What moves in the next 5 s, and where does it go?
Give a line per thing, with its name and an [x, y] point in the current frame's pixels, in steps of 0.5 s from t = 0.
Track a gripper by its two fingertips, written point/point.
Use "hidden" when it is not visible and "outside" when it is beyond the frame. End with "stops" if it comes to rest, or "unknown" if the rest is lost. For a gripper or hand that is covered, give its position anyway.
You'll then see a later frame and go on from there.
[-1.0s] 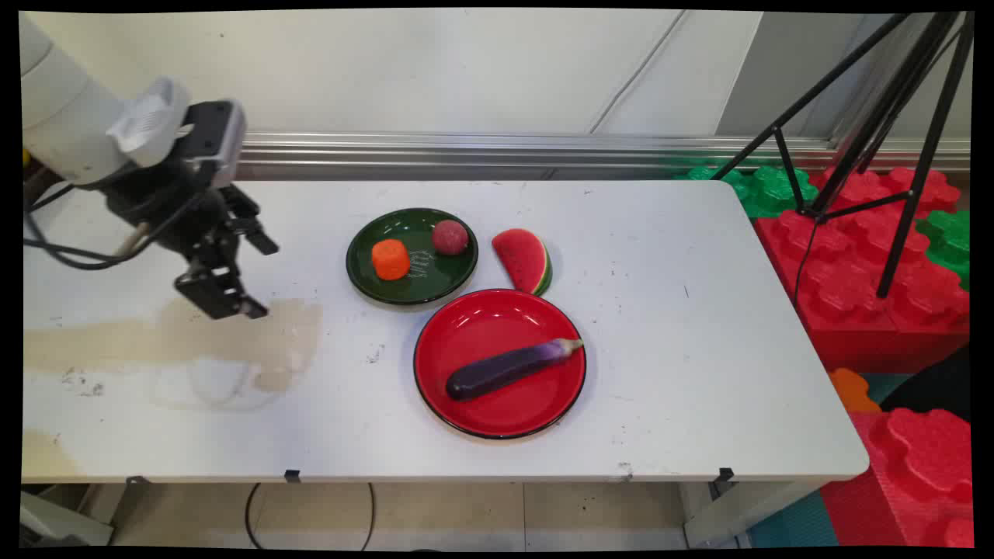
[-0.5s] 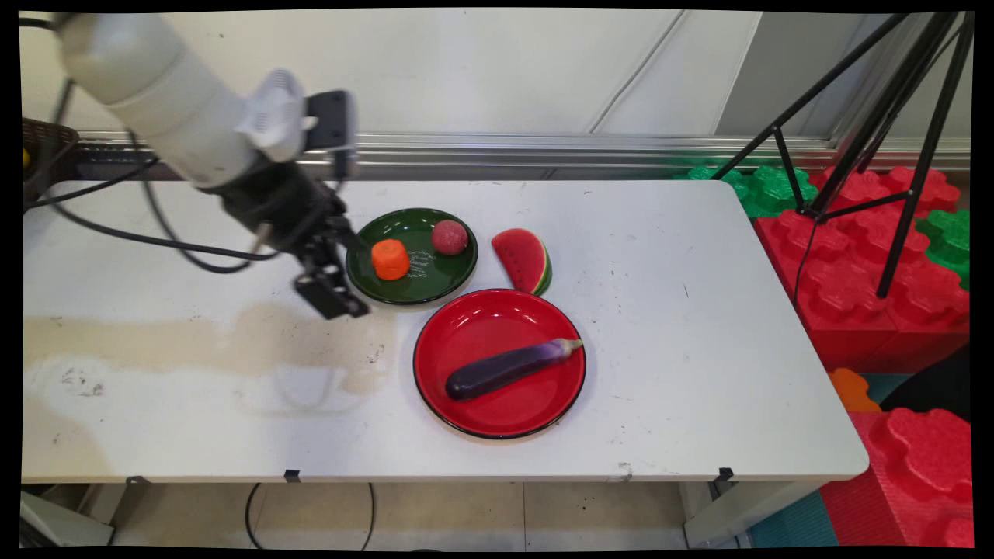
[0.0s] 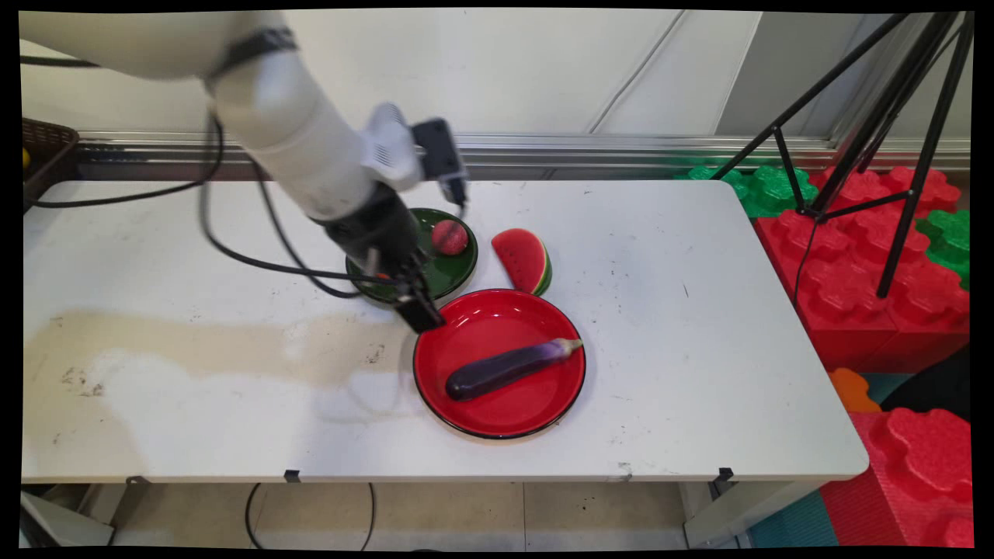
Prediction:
purple eggplant: [511, 366] [511, 366] [511, 366] [511, 366] [511, 364] [502, 338] [468, 300] [377, 274] [309, 271] [289, 279] [294, 289]
black robot gripper: [440, 325]/[427, 264] [491, 355]/[471, 296] [513, 384]/[494, 325] [526, 396]/[505, 339] [523, 381]/[511, 347] [513, 350]/[503, 324] [478, 312]/[468, 285] [383, 288]/[376, 260] [312, 285]/[310, 257] [291, 292]/[293, 265] [295, 301]/[298, 276]

